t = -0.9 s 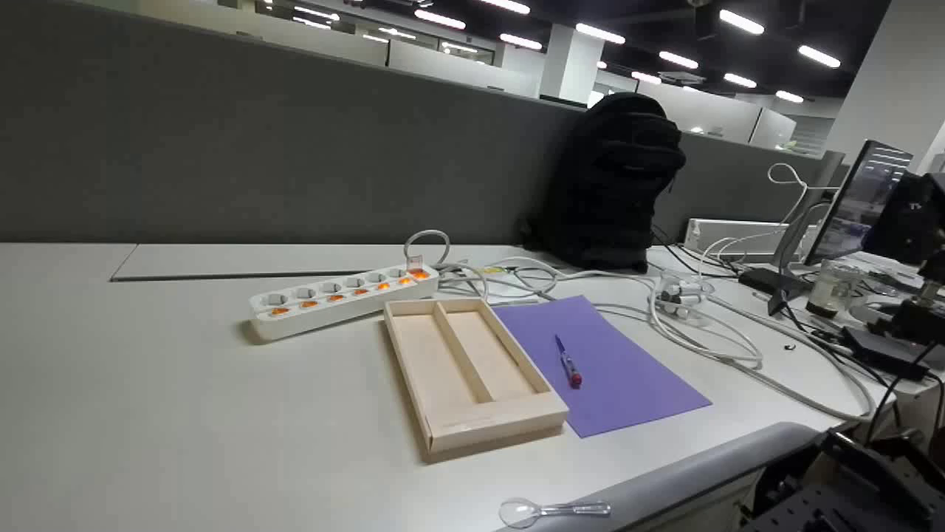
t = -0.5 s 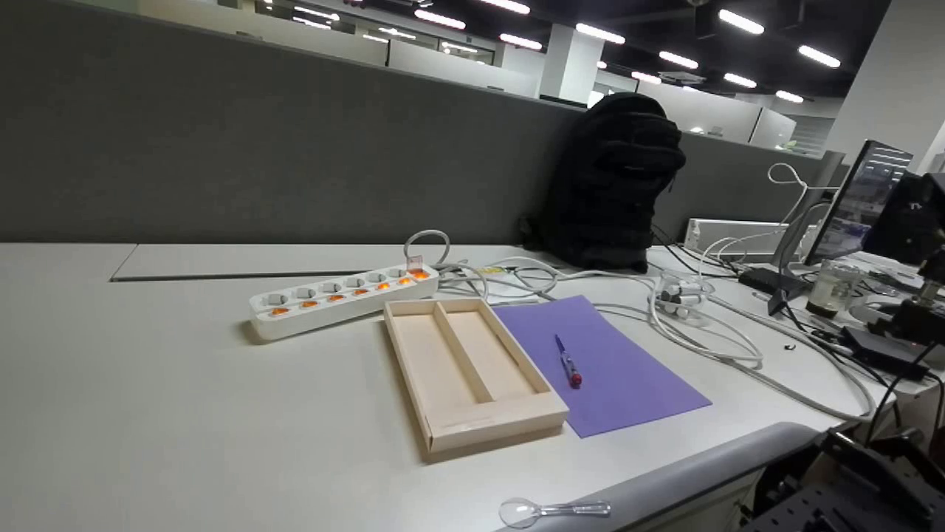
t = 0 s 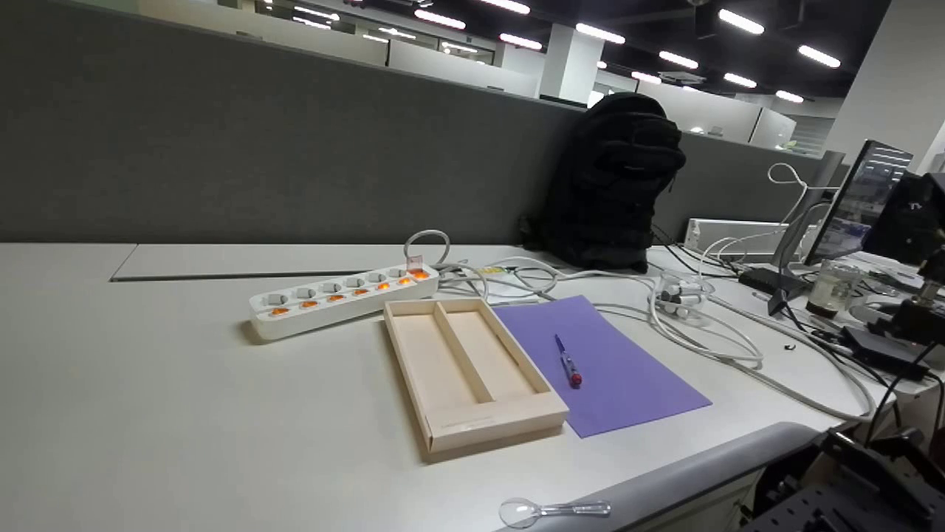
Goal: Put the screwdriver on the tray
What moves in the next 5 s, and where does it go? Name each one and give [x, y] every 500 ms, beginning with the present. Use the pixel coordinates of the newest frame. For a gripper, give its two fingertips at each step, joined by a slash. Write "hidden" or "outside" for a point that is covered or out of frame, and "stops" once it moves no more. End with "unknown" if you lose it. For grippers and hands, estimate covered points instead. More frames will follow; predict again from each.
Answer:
black two-finger gripper: [703, 38]/[787, 28] [693, 41]/[776, 34] [637, 112]/[712, 111] [577, 178]/[657, 187] [563, 211]/[637, 224] [575, 256]/[645, 262] [588, 300]/[653, 300] [577, 318]/[640, 320] [566, 335]/[627, 339] [555, 352]/[616, 358] [552, 356]/[614, 364]

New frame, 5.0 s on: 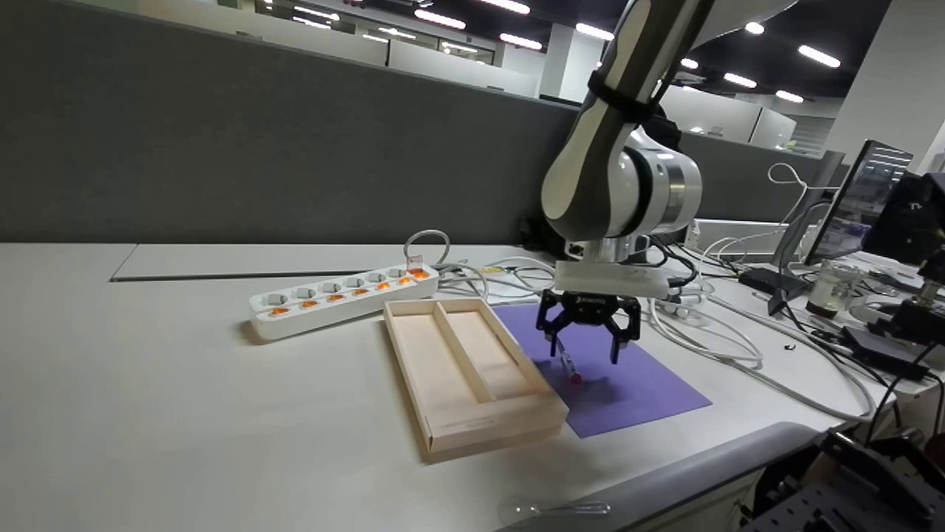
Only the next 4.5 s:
small screwdriver with red cap: [569, 364] [569, 364] [564, 357] [550, 349] [534, 355] [519, 361] [508, 367] [505, 373] [502, 379] [501, 383]
black two-finger gripper: [552, 356]/[614, 364] [553, 362]/[594, 368] [554, 361]/[573, 366] [544, 358]/[558, 361] [528, 363]/[542, 365] [512, 368]/[527, 370] [499, 372]/[522, 374] [491, 375]/[531, 378] [484, 378]/[540, 382] [480, 380]/[545, 384]

